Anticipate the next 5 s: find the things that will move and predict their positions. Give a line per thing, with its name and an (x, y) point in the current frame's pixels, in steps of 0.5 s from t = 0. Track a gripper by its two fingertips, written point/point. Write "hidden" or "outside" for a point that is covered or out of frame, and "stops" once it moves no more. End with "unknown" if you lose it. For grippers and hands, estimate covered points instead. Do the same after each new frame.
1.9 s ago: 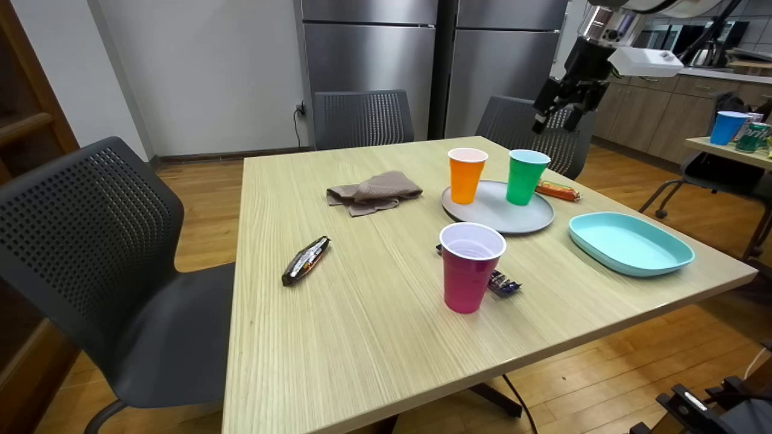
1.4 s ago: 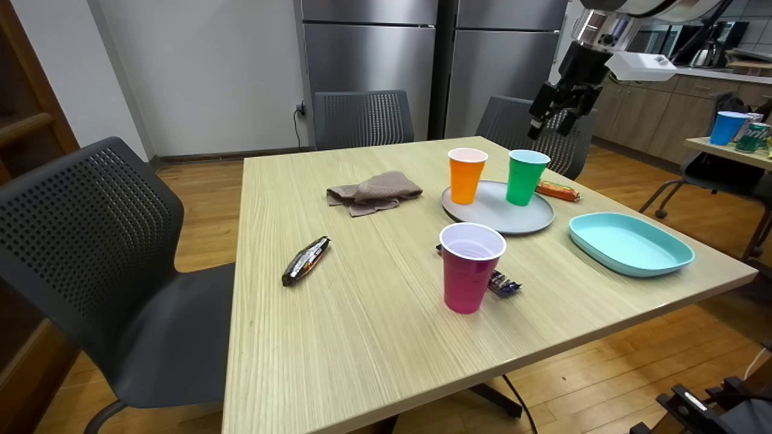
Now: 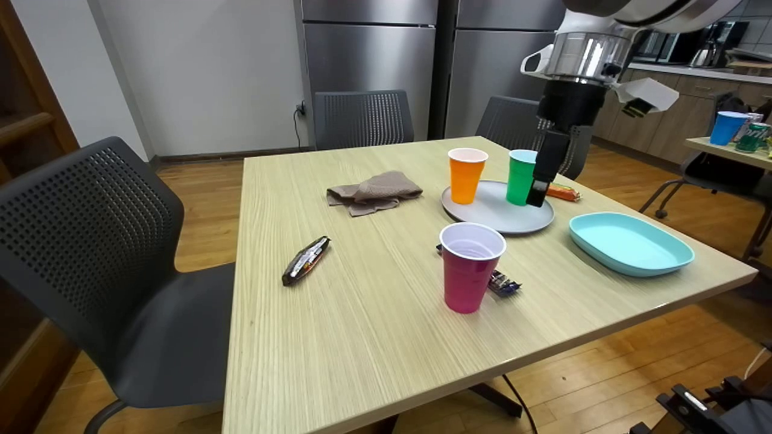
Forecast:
purple plastic cup: (469, 266) (469, 266) (469, 266) (469, 266) (469, 266) (469, 266) (469, 266) (464, 265) (460, 262) (455, 245) (452, 203)
gripper: (537, 192)/(533, 205) (538, 205)/(542, 220) (535, 215)/(543, 232) (527, 214)/(533, 230) (501, 203)/(500, 219) (481, 210)/(475, 225) (473, 222)/(464, 238) (465, 231)/(459, 243) (461, 238)/(460, 239) (456, 230)/(455, 230) (458, 185)/(458, 185)

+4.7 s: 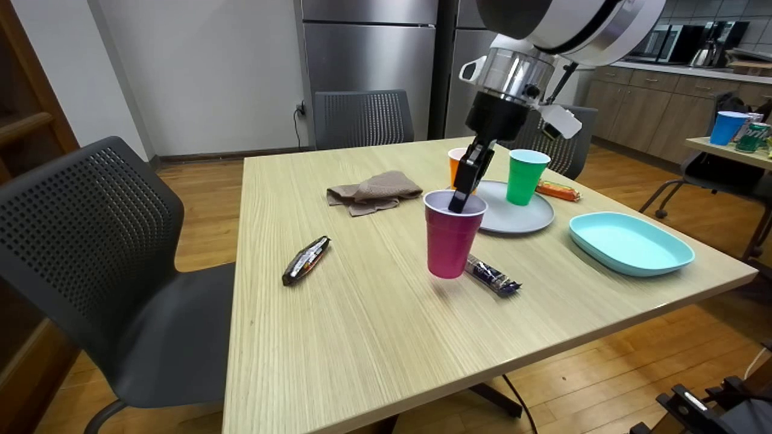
purple plastic cup: (452, 233) (459, 182) (479, 154) (498, 147) (510, 151) (511, 162) (511, 172) (507, 177) (509, 182) (511, 192) (516, 197)
gripper: (455, 211)/(454, 212) (467, 163)/(466, 163) (493, 141)/(491, 140) (514, 135)/(513, 135) (526, 142)/(525, 142) (527, 154)/(526, 154) (528, 161)/(526, 161) (523, 165)/(521, 165) (525, 170)/(523, 170) (526, 178)/(524, 178) (530, 178)/(518, 179)

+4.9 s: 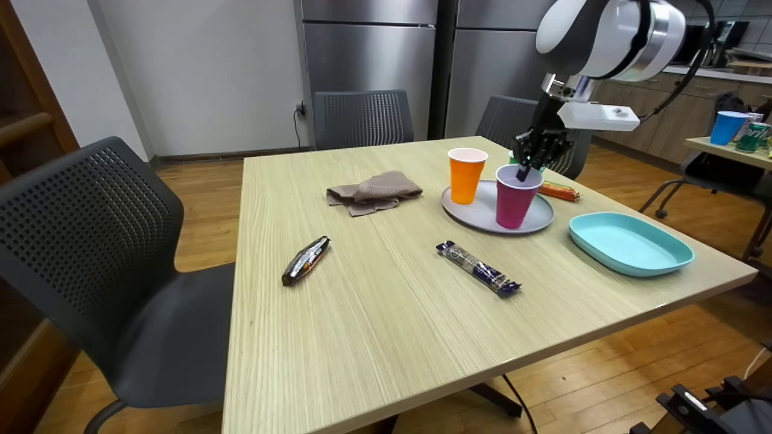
gripper: (529, 179)/(520, 180) (537, 162)/(510, 162) (549, 134)/(517, 135) (578, 112)/(547, 114) (595, 112)/(566, 116) (594, 113)/(564, 117) (596, 110)/(567, 114) (606, 99)/(577, 104) (608, 103)/(583, 110) (600, 118)/(577, 126) (590, 133)/(569, 143)

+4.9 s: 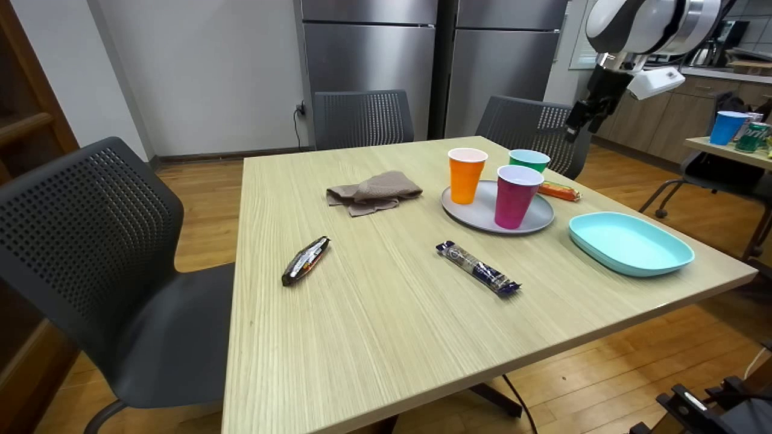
orange wrapped snack bar: (557, 190) (557, 190) (557, 190) (557, 190) (557, 190) (557, 190) (559, 190) (561, 182) (564, 164) (571, 145) (591, 148)
gripper: (591, 132)/(570, 141) (582, 144)/(562, 154) (578, 158)/(559, 168) (577, 170)/(558, 180) (574, 177)/(556, 187) (573, 179)/(555, 191) (570, 183)/(557, 192) (567, 186)/(559, 191) (572, 163)/(562, 167) (582, 144)/(571, 146) (602, 148)/(589, 149)

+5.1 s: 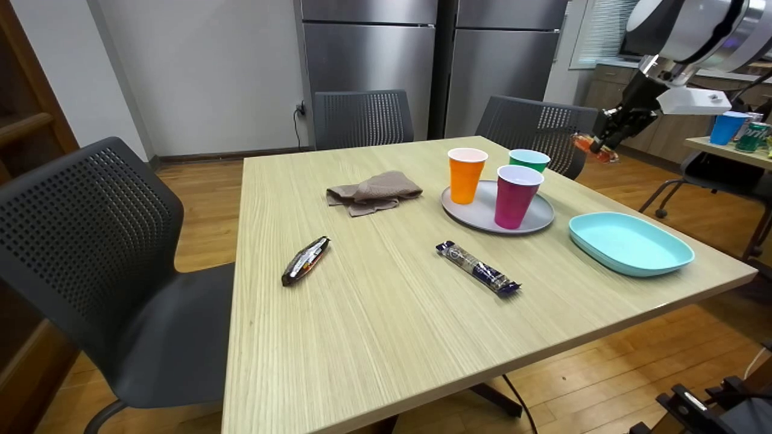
orange wrapped snack bar: (594, 148) (623, 158) (639, 178) (652, 200) (656, 221) (655, 241) (635, 250) stops
gripper: (607, 150)/(594, 151) (639, 159)/(625, 160) (654, 180)/(639, 180) (668, 201)/(652, 202) (675, 219)/(658, 221) (681, 223)/(658, 227) (688, 194)/(651, 200) (666, 177)/(632, 184) (626, 181)/(598, 191) (572, 193)/(548, 206) (547, 213)/(526, 230)

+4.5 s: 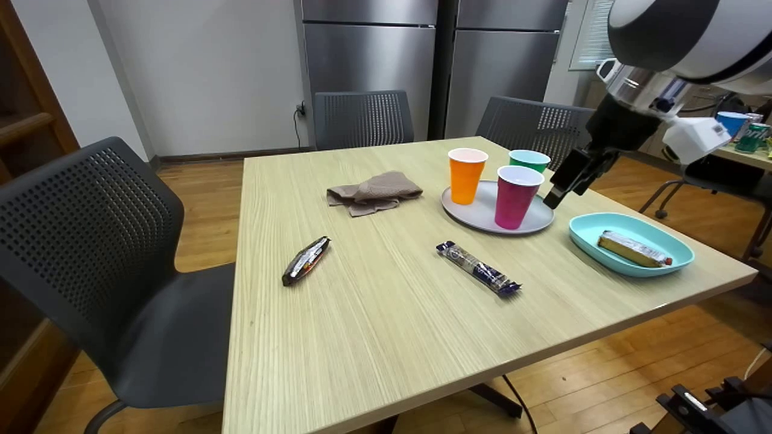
dark blue wrapped snack bar: (479, 269) (479, 269) (479, 269) (479, 269) (479, 269) (479, 269) (479, 269) (479, 269) (482, 265) (487, 260) (515, 253)
gripper: (575, 191)/(551, 205) (547, 213)/(526, 230) (547, 213)/(526, 229) (538, 218)/(516, 235) (509, 234)/(483, 252) (497, 242)/(468, 262) (488, 246)/(458, 266) (485, 252)/(464, 266) (476, 258)/(470, 263) (476, 254)/(470, 259) (507, 248)/(500, 253)

